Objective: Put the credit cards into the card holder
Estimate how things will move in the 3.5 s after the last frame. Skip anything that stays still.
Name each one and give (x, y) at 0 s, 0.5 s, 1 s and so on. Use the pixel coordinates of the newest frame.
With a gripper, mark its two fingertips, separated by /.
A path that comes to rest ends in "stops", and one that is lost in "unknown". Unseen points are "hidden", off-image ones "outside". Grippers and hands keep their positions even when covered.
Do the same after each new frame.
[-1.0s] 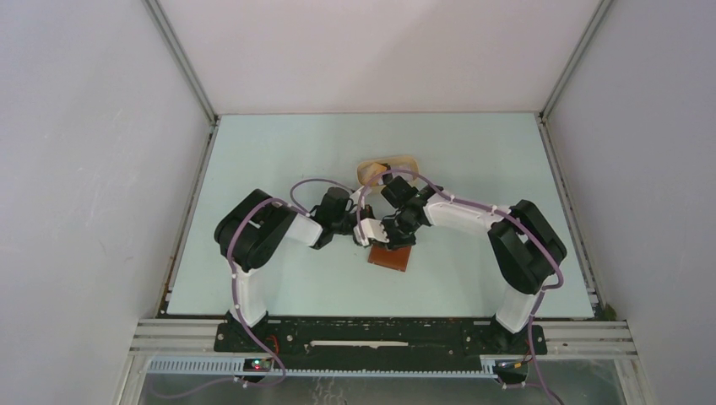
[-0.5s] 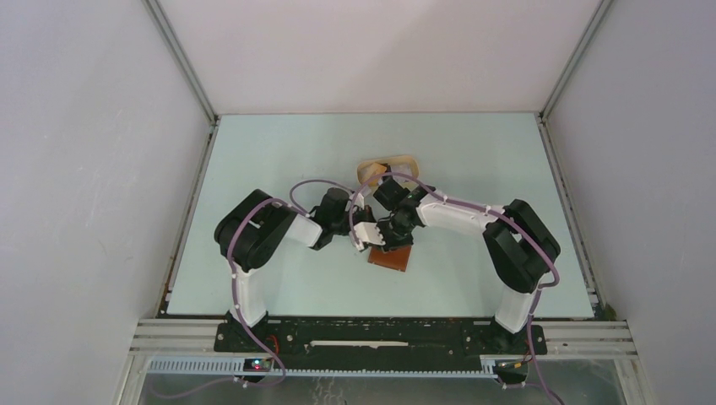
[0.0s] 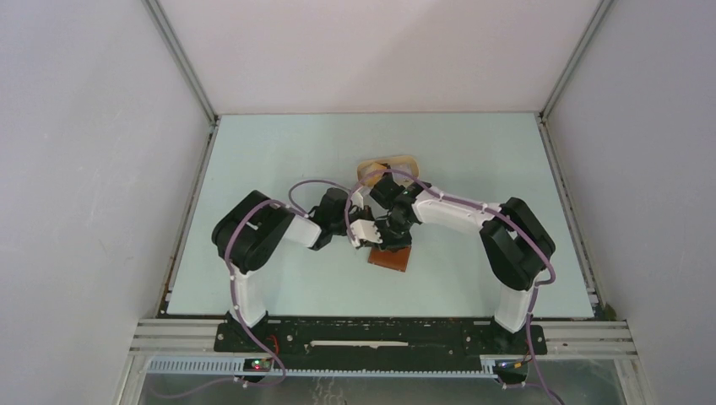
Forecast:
robot's left gripper: (392, 243)/(392, 243) (380, 214)/(381, 214) (307, 183)/(333, 187) (279, 174)/(308, 174) stops
robot's right gripper: (394, 251)/(392, 248) (409, 237)/(409, 233) (438, 232)/(442, 223) (483, 166)/(506, 152) (502, 150)/(519, 143) (509, 147)/(525, 145) (510, 151)/(531, 148) (513, 151)/(535, 148)

